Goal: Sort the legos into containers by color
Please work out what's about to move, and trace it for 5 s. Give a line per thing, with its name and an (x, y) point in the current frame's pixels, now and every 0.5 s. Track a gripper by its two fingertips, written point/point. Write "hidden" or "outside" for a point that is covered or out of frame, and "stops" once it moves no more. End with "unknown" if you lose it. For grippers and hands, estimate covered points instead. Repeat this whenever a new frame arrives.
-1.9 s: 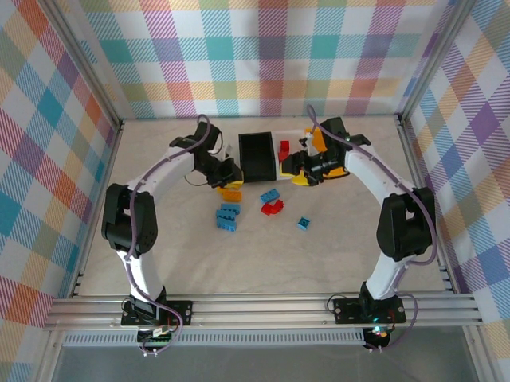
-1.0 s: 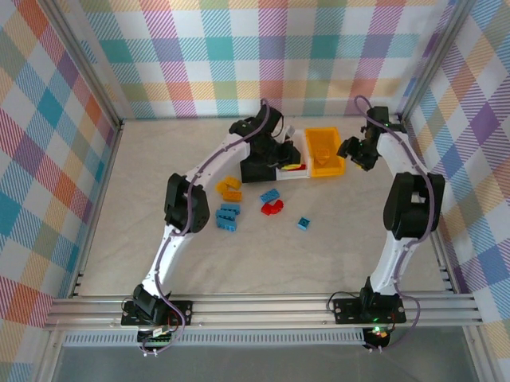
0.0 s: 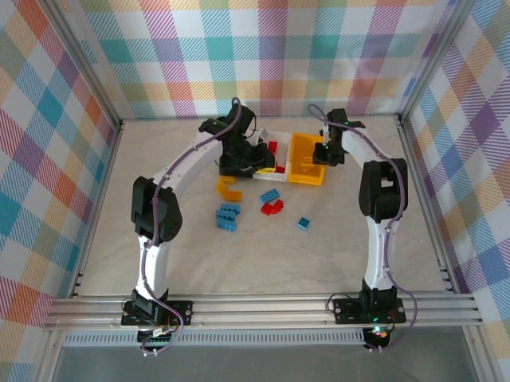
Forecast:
black bin: (238, 152) (232, 150) (225, 148) stops
white bin: (273, 155) (265, 156) (258, 157) stops
yellow bin: (307, 159) (299, 162) (292, 166) (290, 166) stops
small blue square brick: (303, 224) (303, 224) (303, 224) (303, 224) (303, 224) (304, 222) (294, 197) (265, 160) (239, 154) (218, 150) (218, 150)
robot's left gripper: (270, 170)/(274, 169) (290, 161)/(293, 160) (292, 169)/(303, 165) (277, 158)/(295, 153) (238, 173)/(260, 166) (234, 172)/(257, 165) (222, 177)/(246, 170) (191, 183)/(214, 172) (187, 199)/(211, 187) (188, 203)/(212, 191) (205, 216)/(229, 211)
robot's right gripper: (316, 163)/(321, 164) (307, 158)/(321, 161) (309, 207)/(327, 211) (298, 231)/(316, 231) (292, 222)/(309, 222) (298, 223)/(307, 222) (294, 198)/(302, 198) (251, 149)/(258, 150) (230, 139)/(238, 143) (230, 135)/(242, 140) (261, 174)/(276, 176)

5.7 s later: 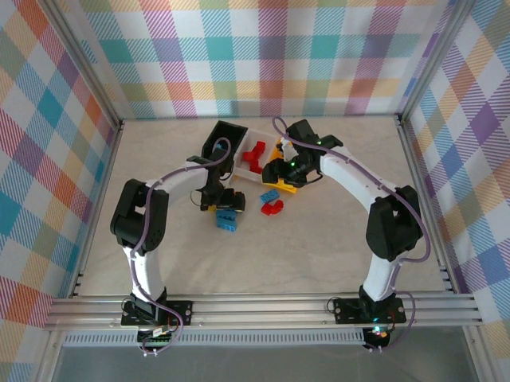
long blue brick: (226, 216) (226, 216) (222, 214) (222, 175) (223, 143) (226, 143) (229, 150) stops
long blue brick: (269, 196) (269, 196) (269, 196) (269, 196) (269, 196) (269, 196) (269, 196) (269, 196) (270, 196) (265, 197) (228, 150)
robot's left gripper: (216, 210)/(239, 210) (218, 213)/(237, 214) (216, 214)/(233, 215) (209, 173)/(225, 168) (215, 140)/(230, 134) (214, 140)/(230, 132) (214, 141)/(236, 130) (218, 145)/(242, 134) (210, 158)/(235, 146) (197, 171)/(222, 158) (179, 200)/(205, 187)
robot's right gripper: (264, 182)/(280, 185) (265, 183)/(281, 185) (266, 186)/(282, 189) (277, 181)/(293, 185) (277, 184)/(293, 188) (266, 197)/(283, 194) (260, 197)/(281, 193) (257, 198)/(277, 193) (260, 198)/(274, 192) (256, 197)/(269, 192) (223, 144)/(236, 142)

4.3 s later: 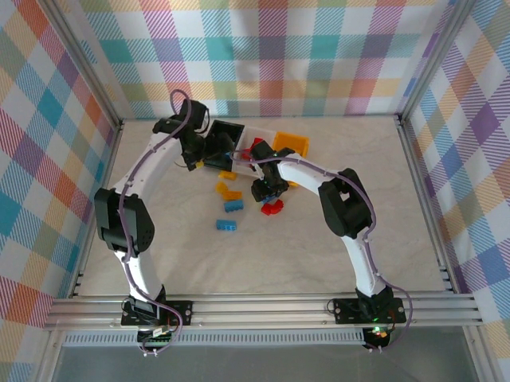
long blue brick: (270, 197) (243, 169) (224, 148) (219, 148) stops
long blue brick: (226, 225) (226, 225) (226, 225) (226, 225) (226, 225) (226, 225) (226, 225) (223, 225) (218, 194) (217, 158) (220, 137)
robot's left gripper: (203, 163)/(228, 151) (184, 189)/(210, 176) (177, 219)/(203, 205) (177, 221)/(204, 207) (203, 224)/(230, 218) (214, 220)/(240, 221) (215, 221)/(237, 223) (215, 225)/(232, 227) (214, 213)/(231, 212) (207, 141)/(222, 134) (213, 136)/(228, 127)
robot's right gripper: (260, 198)/(273, 192) (234, 161)/(248, 158) (219, 146)/(232, 145) (214, 131)/(232, 132) (240, 144)/(260, 144) (267, 186)/(288, 185) (268, 184)/(289, 183) (269, 185)/(290, 185) (275, 185)/(296, 186) (280, 182)/(301, 183) (280, 182)/(301, 184)

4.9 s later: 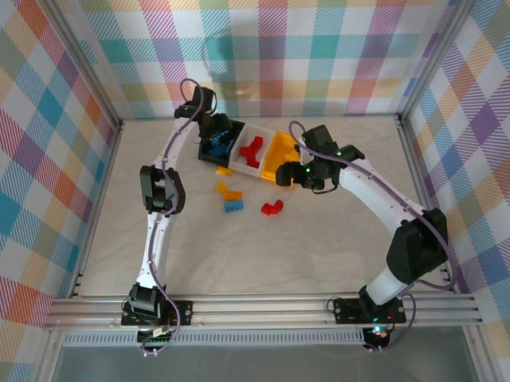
long blue brick: (233, 205) (233, 205) (233, 205) (233, 205) (233, 205) (233, 205) (229, 208) (211, 147) (220, 137) (226, 136) (229, 136)
robot's left gripper: (213, 136)/(227, 128) (214, 137)/(234, 126) (220, 183)/(248, 179) (222, 204)/(249, 201) (223, 207)/(247, 204) (224, 207)/(242, 205) (221, 208)/(237, 205) (205, 150)/(219, 142) (214, 138)/(226, 129) (216, 132)/(231, 118) (215, 139)/(234, 127)
robot's right gripper: (279, 181)/(301, 183) (278, 184)/(300, 186) (293, 190)/(314, 194) (292, 190)/(313, 194) (292, 191)/(313, 195) (291, 191)/(312, 195) (291, 193)/(312, 198) (291, 196)/(311, 201) (291, 194)/(311, 199) (291, 195)/(312, 201) (283, 207)/(304, 210)

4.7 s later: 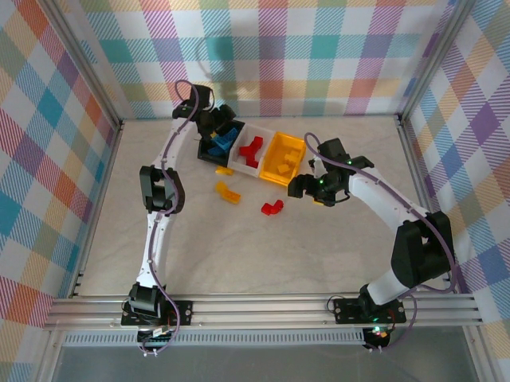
red curved brick: (277, 207) (277, 207) (277, 207) (280, 208) (276, 196) (269, 176) (261, 163) (253, 154) stops
robot's left gripper: (216, 133)/(231, 118) (215, 153)/(237, 143) (196, 179)/(220, 169) (191, 182)/(216, 172) (191, 185)/(216, 175) (193, 187)/(217, 177) (193, 205)/(217, 196) (193, 209)/(218, 198) (194, 209)/(218, 197) (192, 209)/(216, 197) (188, 211)/(212, 198)
robot's right gripper: (291, 195)/(311, 201) (278, 209)/(296, 211) (272, 203)/(286, 205) (274, 203)/(286, 206) (280, 205)/(285, 206) (279, 195)/(284, 196) (247, 144)/(252, 146) (248, 142)/(259, 145) (256, 192)/(274, 189) (257, 215)/(271, 203) (263, 214)/(274, 202)

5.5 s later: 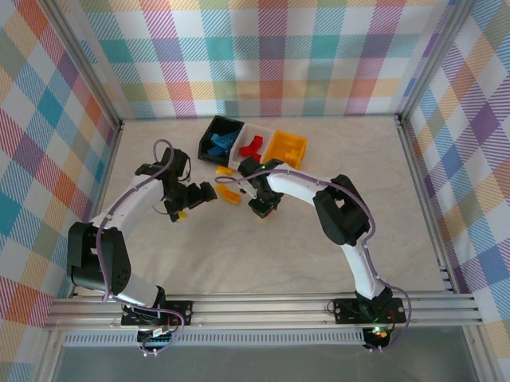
red square brick: (267, 210) hidden hidden hidden (245, 150) (245, 150) (245, 150) (245, 150) (245, 150) hidden hidden
long yellow brick: (231, 197) (231, 197) (231, 197) (231, 197) (231, 197) (231, 197) (233, 198) (237, 200) (241, 203) stops
robot's left gripper: (187, 215)/(211, 201) (187, 214)/(211, 201) (187, 215)/(211, 201) (186, 217)/(211, 203) (190, 215)/(214, 203) (212, 199)/(236, 194) (218, 195)/(242, 195) (227, 201)/(250, 202) (234, 209)/(256, 210) (238, 198)/(261, 200) (239, 203)/(257, 205)
robot's right gripper: (264, 213)/(269, 207) (266, 207)/(271, 202) (248, 147)/(256, 144) (246, 147)/(257, 145) (248, 134)/(262, 133) (270, 172)/(285, 171) (277, 182)/(292, 181) (276, 184)/(292, 183) (276, 187)/(291, 187) stops

